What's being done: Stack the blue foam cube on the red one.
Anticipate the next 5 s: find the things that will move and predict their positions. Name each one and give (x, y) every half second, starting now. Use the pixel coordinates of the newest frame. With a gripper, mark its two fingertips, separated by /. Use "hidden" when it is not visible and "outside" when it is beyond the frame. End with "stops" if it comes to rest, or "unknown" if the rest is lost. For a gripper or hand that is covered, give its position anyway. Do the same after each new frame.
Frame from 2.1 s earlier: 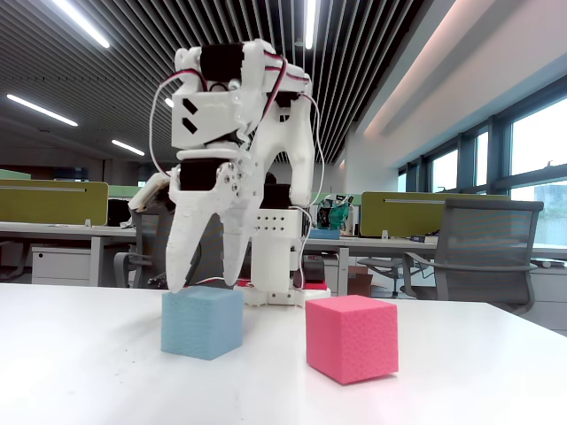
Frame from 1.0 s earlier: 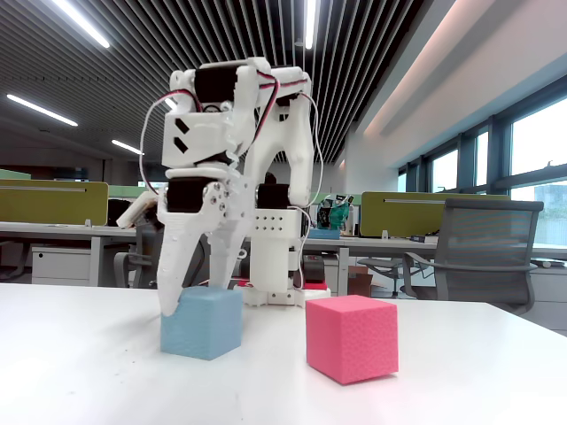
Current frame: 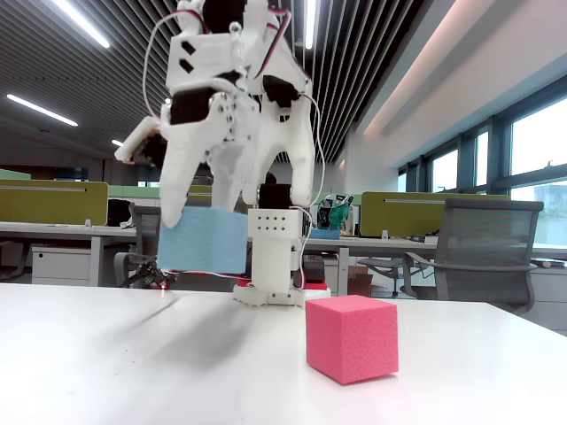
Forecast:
blue foam cube: (203, 241) (257, 166) (340, 182) (355, 234) (352, 249) (349, 264) (347, 273) stops
white robot gripper: (169, 227)/(219, 228) (231, 140)/(265, 154) (321, 160)/(327, 172) (341, 219)/(339, 224) (335, 222)/(335, 235) (329, 225)/(331, 247) (323, 203)/(325, 237) (317, 143)/(316, 195) (309, 138)/(311, 193) (304, 158)/(309, 207) (304, 161)/(308, 209)

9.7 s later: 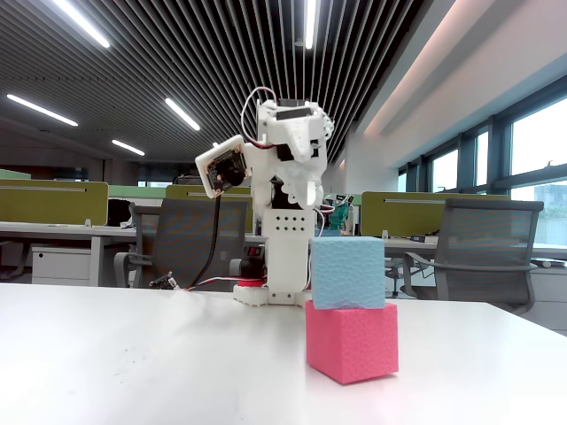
white robot gripper: (302, 160)/(307, 208) (301, 162)/(307, 209) (301, 163)/(307, 210) (302, 165)/(307, 211) (304, 170)/(308, 213) (305, 174)/(309, 215) (303, 172)/(308, 214) (301, 171)/(307, 214) (301, 173)/(307, 214) (302, 175)/(307, 215) (303, 177)/(307, 216)

